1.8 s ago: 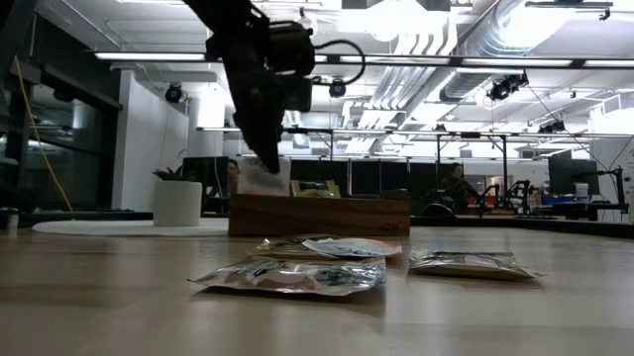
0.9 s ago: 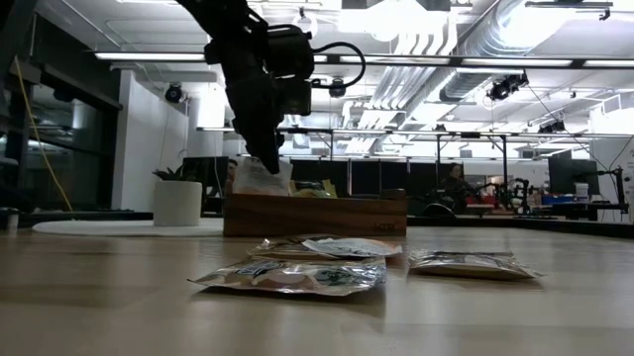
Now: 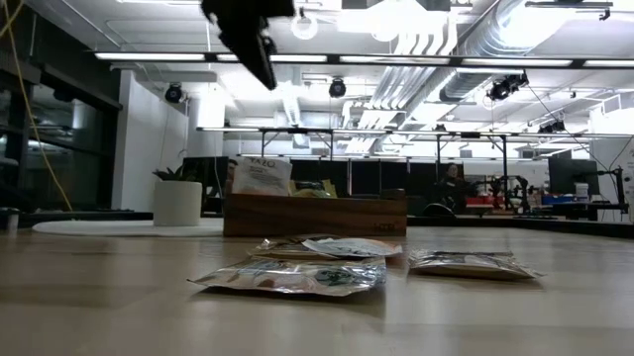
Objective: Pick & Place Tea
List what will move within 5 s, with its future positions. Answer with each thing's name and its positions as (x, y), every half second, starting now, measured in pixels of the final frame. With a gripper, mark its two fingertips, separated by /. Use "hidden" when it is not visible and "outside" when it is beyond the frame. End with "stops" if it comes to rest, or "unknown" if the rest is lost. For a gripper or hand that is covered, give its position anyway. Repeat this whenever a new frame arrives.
brown foil tea packet: (472, 265) (472, 265) (472, 265) (472, 265) (471, 265) (468, 259) (469, 247) (462, 150) (371, 130) (369, 170) (368, 198)
robot's left gripper: (273, 92)/(266, 84) (210, 20)/(200, 11) (143, 28)/(126, 19) (127, 38)/(109, 30) (128, 38)/(110, 30) (128, 38)/(110, 30) (128, 38)/(110, 30) (128, 37)/(112, 28) (132, 32)/(115, 21) stops
robot's right gripper: outside (501, 112)/(486, 132) (471, 208)/(459, 208) (458, 248)/(449, 244) (464, 283)/(456, 276) (457, 282)/(455, 279) (452, 257)/(452, 257) (448, 151)/(448, 151) (365, 125)/(365, 125) (352, 165)/(352, 165) (359, 187)/(359, 187)

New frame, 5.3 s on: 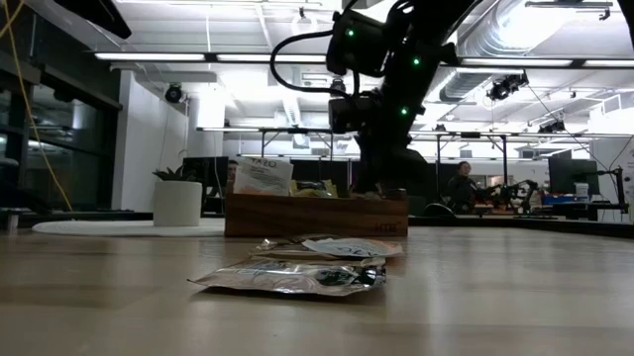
brown Tazo tea packet: (309, 242) (309, 242) (309, 242) (309, 242) (309, 242) (310, 242) (311, 240) (310, 238) (319, 216) (330, 137) (328, 44)
robot's left gripper: (130, 33)/(114, 21) (130, 33)/(113, 21) (129, 34)/(113, 22) (129, 34)/(112, 22) (123, 35)/(103, 23) (121, 35)/(101, 22) (116, 37)/(93, 22) (116, 37)/(92, 22) (116, 37)/(92, 22) (119, 34)/(96, 19) outside
robot's right gripper: (362, 191)/(361, 191) (361, 193)/(357, 185) (336, 151)/(331, 150) (345, 167)/(334, 169) (348, 195)/(334, 195) (354, 235)/(338, 230) (361, 271)/(347, 263) (359, 273)/(354, 268) (354, 245)/(354, 244) (336, 137)/(336, 137) outside

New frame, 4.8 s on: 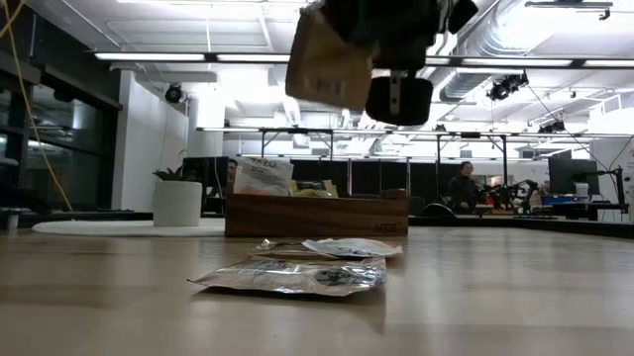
brown Tazo tea packet: (330, 61) (326, 18) (319, 19) (313, 20) (309, 22) (309, 24) (309, 27) (311, 23) (290, 7) (269, 1) hidden
robot's left gripper: outside outside outside outside (295, 12)/outside (297, 17)/(290, 9) (297, 15)/(296, 15) (293, 26)/(293, 26) (270, 7)/(270, 7) outside outside
robot's right gripper: (353, 42)/(353, 42) outside outside outside outside outside outside outside outside outside outside

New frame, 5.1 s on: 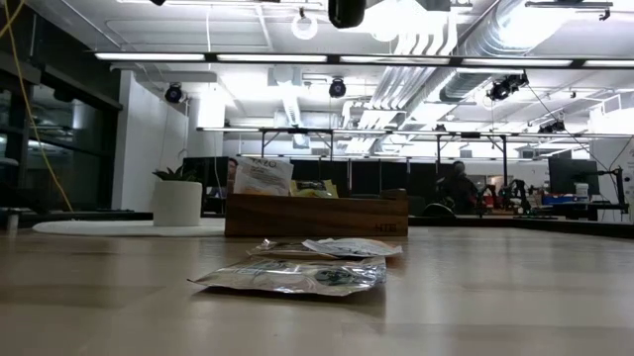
brown Tazo tea packet: hidden hidden hidden (260, 1) (254, 0) (258, 2) (272, 17) (301, 46) (355, 103) (373, 129) (362, 148)
robot's right gripper: outside outside outside outside outside outside outside (327, 37)/(327, 37) (375, 95)/(375, 95) (387, 117)/(387, 117) (377, 129)/(377, 129)

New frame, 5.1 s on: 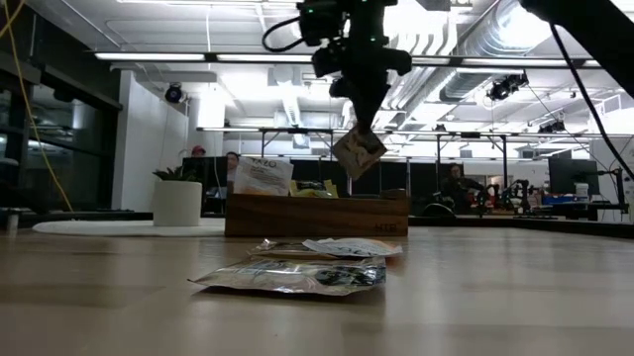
white Tazo tea packet: (263, 185) (264, 185) (265, 185) (265, 185) (265, 185) (265, 185) (265, 185) (265, 185) (275, 185) (287, 185) (288, 185)
brown Tazo tea packet: (359, 152) (379, 184) (371, 174) (368, 169) (369, 167) (370, 165) (371, 163) (372, 173) (378, 179) (384, 186) (385, 186)
wooden tea box: (317, 216) (317, 216) (317, 216) (317, 216) (317, 216) (317, 216) (317, 216) (317, 216) (324, 215) (332, 215) (332, 215)
robot's right gripper: (371, 133)/(371, 133) (398, 164)/(398, 164) (383, 151)/(383, 151) (381, 149)/(381, 149) (380, 148)/(380, 148) (382, 125)/(382, 125) (382, 141)/(382, 141) (383, 153)/(383, 153) (387, 157)/(387, 157) (397, 164)/(397, 164) (396, 164)/(396, 164)

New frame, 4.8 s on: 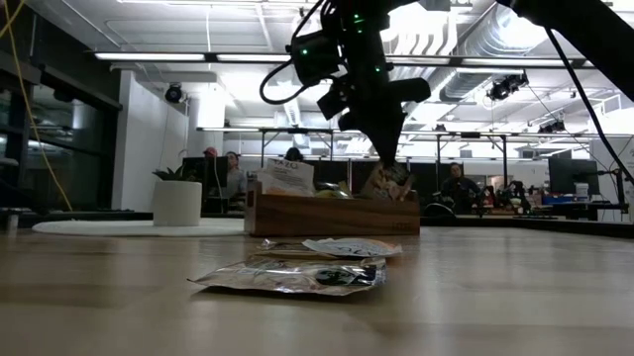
robot's right gripper: (396, 164)/(396, 164) (396, 164)/(396, 164) (397, 164)/(395, 164) (399, 163)/(389, 164) (374, 142)/(371, 143) (362, 137)/(362, 137) (395, 96)/(395, 96) (382, 149)/(382, 149) (370, 179)/(370, 179) (377, 182)/(377, 182) (381, 192)/(381, 192)

